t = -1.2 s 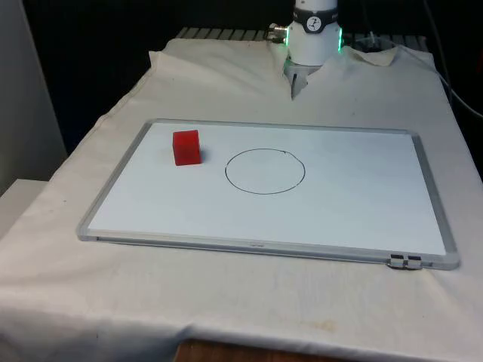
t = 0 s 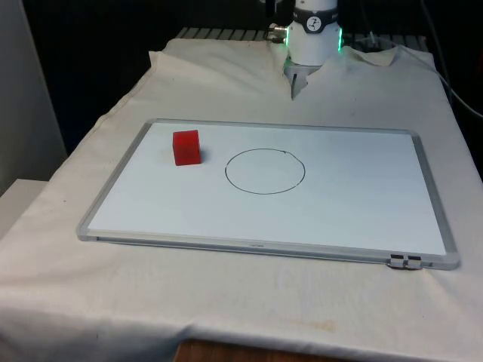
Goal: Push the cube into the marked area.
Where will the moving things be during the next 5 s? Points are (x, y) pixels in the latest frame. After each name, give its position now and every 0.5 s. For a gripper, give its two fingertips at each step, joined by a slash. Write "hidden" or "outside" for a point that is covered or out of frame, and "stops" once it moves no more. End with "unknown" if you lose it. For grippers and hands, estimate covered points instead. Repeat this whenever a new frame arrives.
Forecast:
red cube: (186, 148) (186, 148) (186, 148) (186, 148) (186, 148) (192, 148) (202, 149) (212, 150) (228, 151) (247, 151) (266, 153)
robot gripper: (268, 16)/(272, 16) (234, 44)/(238, 44) (205, 74)/(209, 74) (182, 91)/(186, 91) (166, 107)/(170, 107) (167, 123)/(172, 123) (179, 136)/(183, 136) (191, 149)/(195, 149) (208, 149)/(213, 149) (229, 147)/(233, 146) (247, 145)/(251, 144)

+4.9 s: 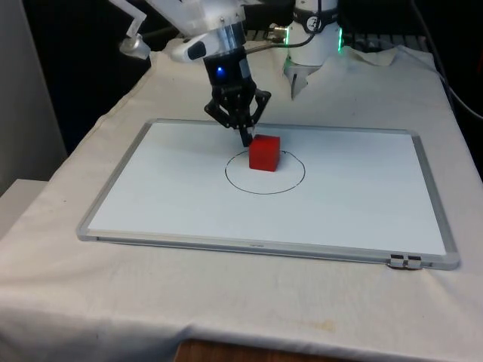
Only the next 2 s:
robot gripper: (246, 146)/(251, 146) (250, 139)/(254, 139) (257, 129)/(261, 129) (264, 125)/(268, 125) (263, 127)/(268, 126)

